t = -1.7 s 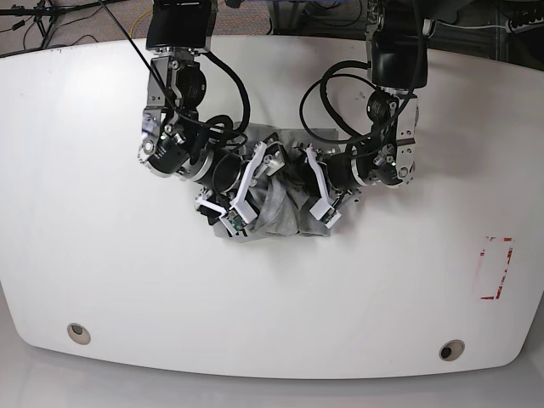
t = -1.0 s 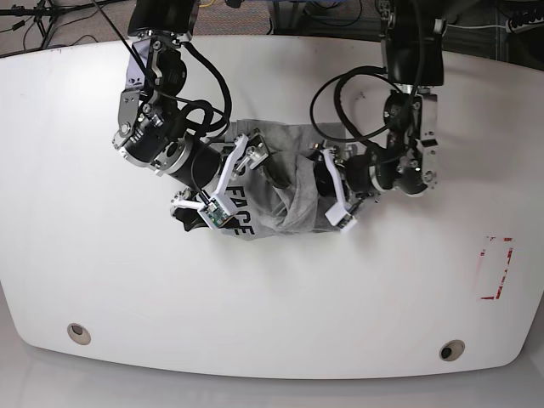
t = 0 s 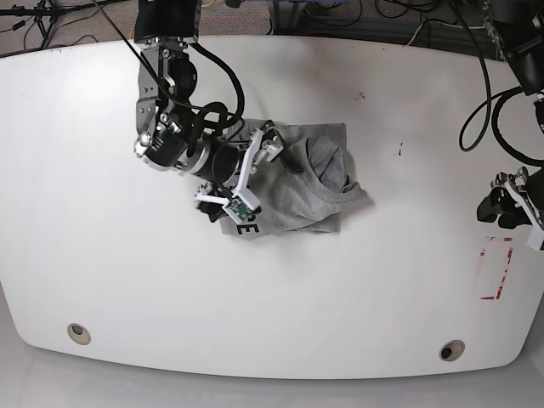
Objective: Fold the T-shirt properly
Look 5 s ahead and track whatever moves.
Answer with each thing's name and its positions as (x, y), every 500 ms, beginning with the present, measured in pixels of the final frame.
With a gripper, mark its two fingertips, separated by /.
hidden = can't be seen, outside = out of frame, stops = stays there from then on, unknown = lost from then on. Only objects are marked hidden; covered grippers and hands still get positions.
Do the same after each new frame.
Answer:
grey T-shirt with black lettering: (284, 178) (283, 178) (283, 178) (281, 178) (280, 177) (291, 182) (284, 185) (285, 184) (287, 186) (287, 188) (290, 192)
robot's left gripper: (499, 230)/(480, 224) (478, 218)/(459, 211) (413, 218)/(395, 202) (323, 198)/(308, 175) (286, 169)/(271, 146) (326, 176)/(312, 155) (346, 209)/(331, 190) (344, 229)/(329, 210) (340, 291)/(319, 269) (302, 248)/(259, 235) (297, 198)/(260, 183)
robot's right gripper: (299, 175)/(260, 209) (336, 153)/(326, 164) (333, 193)/(323, 203) (259, 239)/(248, 247) (240, 237)/(231, 243) (238, 210)/(229, 214) (235, 173)/(225, 178) (253, 155)/(243, 162) (207, 204)/(195, 212) (184, 205)/(146, 224) (176, 206)/(137, 224)

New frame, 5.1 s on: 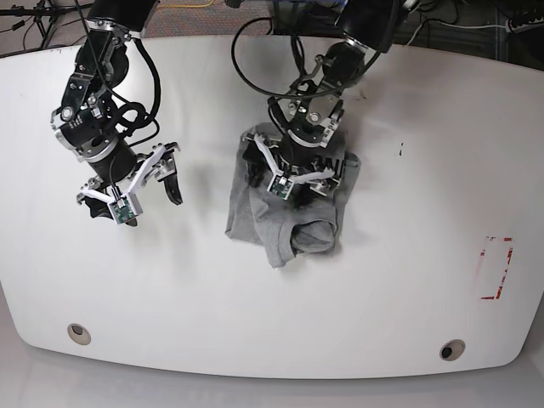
grey T-shirt with black lettering: (291, 193) (373, 201) (478, 188) (525, 164) (539, 151) stops
robot's left gripper: (302, 202)/(266, 186) (413, 211)/(377, 201) (492, 190)/(460, 180) (539, 168)/(510, 158) outside/(519, 184) (476, 244)/(440, 232) (416, 178)/(376, 164) (407, 35)/(368, 18) outside outside outside
robot's right gripper: (176, 206)/(137, 224) (166, 207)/(127, 223) (169, 200)/(131, 215) (175, 195)/(138, 210) (175, 192)/(138, 207) (172, 200)/(134, 214) (172, 140)/(136, 152) (183, 48)/(148, 57) outside outside outside

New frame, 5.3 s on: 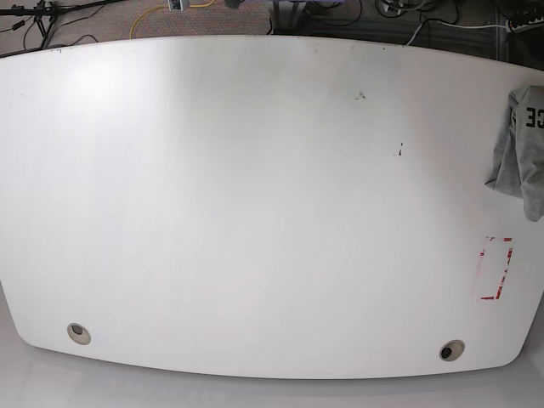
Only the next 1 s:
robot's left gripper: outside (387, 12)/(363, 7) (393, 12)/(369, 8)

